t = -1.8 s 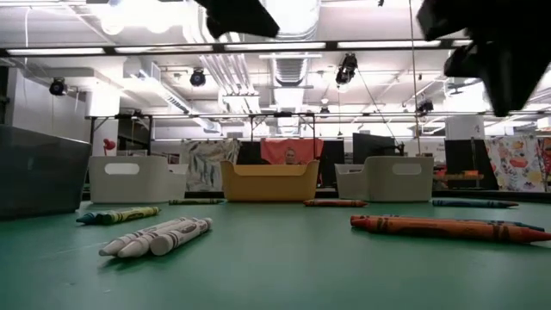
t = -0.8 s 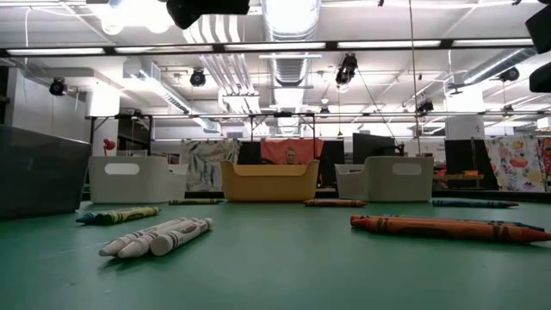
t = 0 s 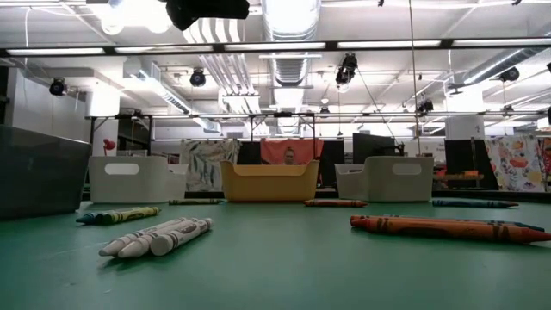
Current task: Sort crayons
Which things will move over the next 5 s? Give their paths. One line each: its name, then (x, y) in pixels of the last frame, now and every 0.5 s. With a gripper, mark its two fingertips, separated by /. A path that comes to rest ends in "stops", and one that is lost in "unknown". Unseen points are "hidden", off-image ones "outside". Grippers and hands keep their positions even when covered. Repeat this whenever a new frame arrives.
robot's left gripper: (244, 14)/(245, 10) (245, 14)/(245, 10) (245, 14)/(245, 10) (254, 1)/outside outside outside outside outside (290, 10)/outside (293, 1)/(294, 0) (250, 50)/(251, 50)
robot's right gripper: outside outside outside outside (425, 85)/(425, 85) (297, 16)/(297, 16) (285, 15)/(285, 15) (282, 25)/(282, 26) (282, 27)/(282, 27) (282, 29)/(282, 31) (287, 21)/(293, 31)

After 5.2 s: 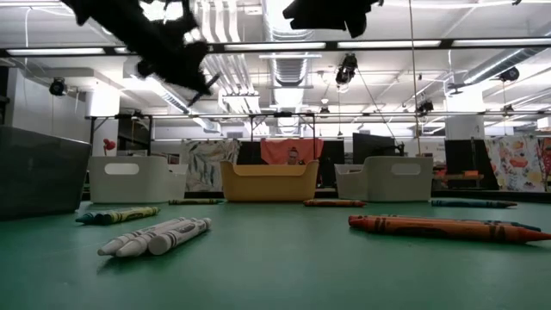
robot's left gripper: (206, 94)/(207, 94) (153, 155)/(153, 155) (145, 175)/(145, 176) (140, 186)/(141, 187) (139, 185)/(141, 187) (142, 173)/(145, 176) (176, 129)/(181, 130) (199, 66)/(203, 63) (206, 95)/(207, 96) (205, 150)/(205, 153) (203, 177)/(204, 182)
robot's right gripper: (286, 17)/(292, 26) (287, 18)/(292, 26) (290, 32)/(296, 39) (290, 32)/(296, 39) (290, 32)/(296, 39) (290, 32)/(297, 40) (301, 53)/(308, 61) (307, 77)/(313, 84) (321, 70)/(325, 76) (331, 75)/(334, 80) (333, 81)/(336, 86)

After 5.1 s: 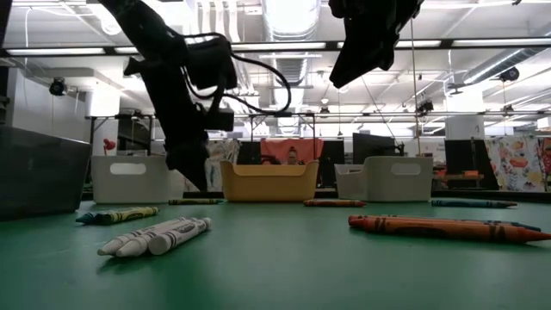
yellow crayon: (195, 201) (195, 201) (195, 201) (195, 201) (195, 201) (195, 201) (196, 199) (205, 185) (247, 90) (276, 41) (287, 31)
robot's left gripper: (202, 181)/(203, 186) (199, 187)/(198, 193) (201, 187)/(199, 192) (198, 194)/(196, 200) (197, 196)/(196, 201) (199, 193)/(198, 197) (198, 201)/(198, 203) (212, 180)/(212, 180) (262, 62)/(262, 62) (271, 30)/(271, 30) (290, 14)/(290, 14)
robot's right gripper: (334, 81)/(337, 86) (334, 82)/(337, 86) (344, 89)/(345, 92) (347, 98)/(348, 101) (347, 98)/(348, 101) (347, 98)/(348, 101) (347, 99)/(348, 101) (349, 100)/(349, 103) (293, 51)/(295, 59) outside/(292, 9) outside/(289, 5)

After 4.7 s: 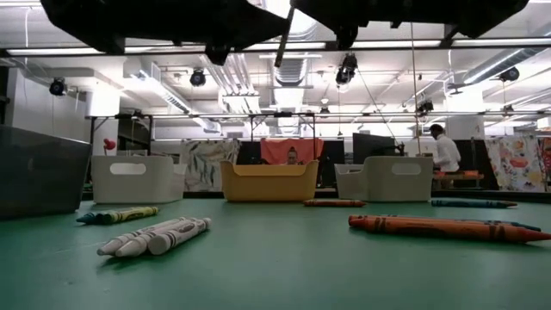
yellow crayon: (285, 34) (288, 29) (286, 40) (282, 78) (280, 125) hidden hidden hidden hidden hidden hidden
robot's left gripper: (285, 25)/(285, 25) (290, 15)/(290, 15) (280, 31)/(283, 27) (230, 49)/(237, 48) (217, 53)/(224, 50) (218, 56)/(224, 53) (221, 66)/(228, 63) (236, 66)/(243, 61) (242, 66)/(250, 62) stops
robot's right gripper: outside/(290, 1) outside/(289, 3) (283, 11)/(283, 12) (282, 56)/(283, 56) (268, 121)/(268, 121) (264, 151)/(267, 150) (271, 128)/(278, 127) (344, 96)/(348, 101) (430, 114)/(433, 118) (479, 178)/(483, 177) (462, 187)/(466, 185)

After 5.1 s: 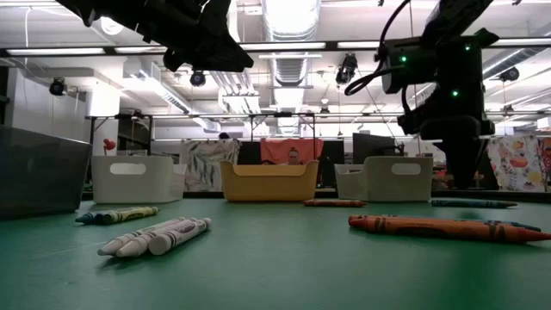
red crayon: (479, 203) (480, 204) (413, 137) (346, 69) (286, 16) (254, 21) (247, 28) (244, 25) hidden hidden hidden
blue crayon: (470, 204) (474, 205) (469, 208) (463, 211) (459, 214) stops
robot's left gripper: (242, 67)/(249, 64) (242, 67)/(249, 63) (247, 65)/(253, 60) (259, 16)/(262, 3) (255, 23)/(257, 8) (232, 70)/(233, 56) (237, 61)/(239, 48) (249, 46)/(252, 34) (251, 39)/(251, 38) (211, 48)/(211, 47) (41, 76)/(41, 76)
robot's right gripper: (463, 187)/(466, 185) (469, 203)/(472, 201) (466, 207)/(467, 207) (346, 102)/(347, 103) (282, 14)/(282, 14) (250, 17)/(250, 17) (248, 25)/(248, 25) (245, 17)/(245, 17) (245, 22)/(245, 24) (254, 36)/(253, 49) (258, 47)/(257, 58)

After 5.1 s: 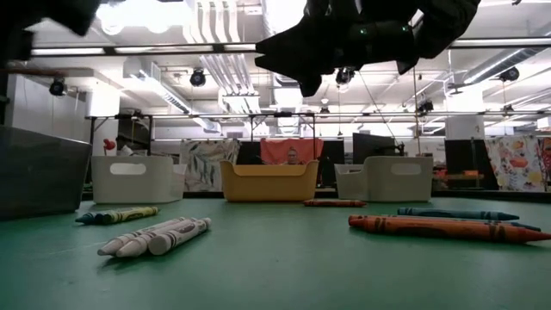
robot's left gripper: outside outside outside outside (61, 109)/(61, 110) (221, 39)/(221, 38) (233, 48)/(233, 46) outside outside outside (250, 12)/(250, 9)
robot's right gripper: (258, 49)/(257, 60) (258, 49)/(257, 61) (258, 50)/(257, 62) (259, 53)/(258, 64) (264, 73)/(264, 84) (292, 84)/(292, 95) (353, 110)/(356, 118) (397, 151)/(401, 155) (447, 183)/(449, 185) (461, 240)/(460, 236) (441, 220)/(441, 220)

